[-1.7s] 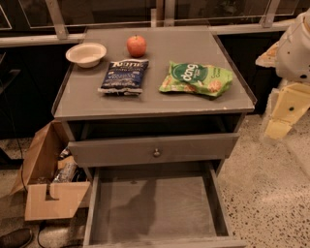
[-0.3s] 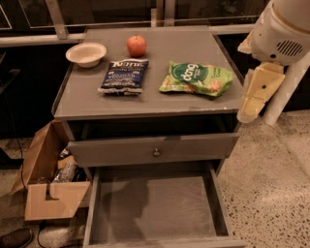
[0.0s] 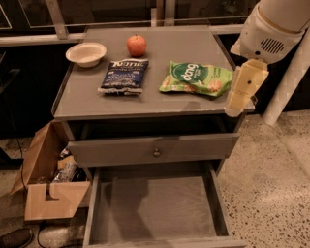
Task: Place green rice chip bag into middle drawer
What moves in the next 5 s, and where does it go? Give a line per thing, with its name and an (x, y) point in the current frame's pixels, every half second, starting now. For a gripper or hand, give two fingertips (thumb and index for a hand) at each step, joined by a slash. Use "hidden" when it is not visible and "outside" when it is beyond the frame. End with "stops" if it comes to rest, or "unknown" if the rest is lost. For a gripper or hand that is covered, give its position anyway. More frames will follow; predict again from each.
robot gripper: (232, 115)/(230, 105) (219, 104)/(218, 94) (209, 97)/(208, 87) (199, 92)/(198, 82) (189, 87)/(189, 77) (191, 85)/(192, 74) (193, 83)/(193, 73) (193, 83)/(193, 72) (192, 86)/(193, 76) (192, 91)/(193, 79) (192, 93)/(193, 81)
human hand: outside outside outside outside outside outside outside (0, 173)/(4, 171) (0, 180)/(6, 177) (0, 180)/(7, 181) outside

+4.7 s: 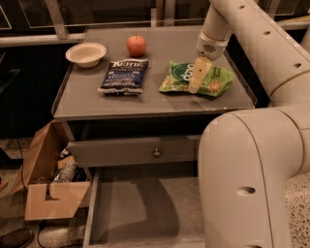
green rice chip bag: (196, 79) (196, 79) (196, 79) (196, 79) (196, 78) (198, 72) (206, 62) (211, 54) (209, 51) (224, 54) (241, 60)
robot gripper: (192, 92)/(193, 80) (192, 93)/(193, 81) (192, 94)/(192, 83) (191, 94)/(192, 85) (191, 93)/(192, 86) (192, 86)/(193, 80) (200, 76)/(200, 71) (205, 68)/(205, 63) (203, 66)/(203, 61) (217, 69)/(217, 64) (233, 77)/(232, 72)

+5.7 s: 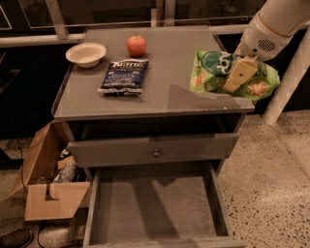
green rice chip bag: (234, 75) (230, 102) (225, 120) (222, 137) (214, 170) (207, 182) (200, 194) (190, 206) (186, 212) (175, 216) (164, 219)
robot gripper: (226, 91)/(226, 86) (222, 117)/(221, 111) (217, 136)/(217, 130) (214, 153)/(214, 147) (207, 185)/(207, 178) (201, 197)/(200, 190) (194, 209)/(194, 201) (185, 221)/(185, 213) (180, 226)/(180, 219) (170, 230)/(170, 222) (159, 233)/(159, 226)

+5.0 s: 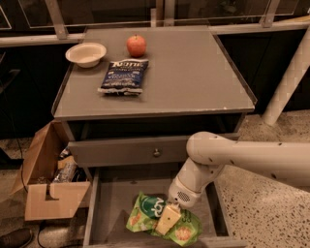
green rice chip bag: (164, 219) (156, 214) (155, 208) (153, 206) (149, 201) (146, 198) (144, 199) (144, 201) (144, 203) (144, 205) (145, 208)
robot gripper: (159, 233)/(159, 226) (151, 226)/(151, 219) (149, 218)/(149, 213) (147, 216)/(147, 211) (142, 210)/(143, 205) (138, 206)/(140, 201) (136, 206)/(138, 201) (136, 207)/(138, 202) (135, 208)/(138, 203) (136, 209)/(138, 205) (137, 211)/(139, 207)

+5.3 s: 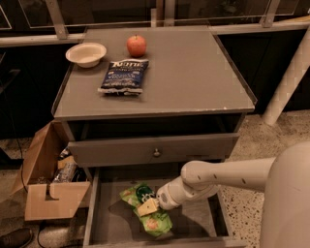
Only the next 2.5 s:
green rice chip bag: (146, 209) (147, 211) (149, 214) (151, 216) stops
robot gripper: (138, 213)/(140, 208) (138, 214)/(141, 209) (140, 217)/(143, 212) (142, 219)/(144, 213) stops

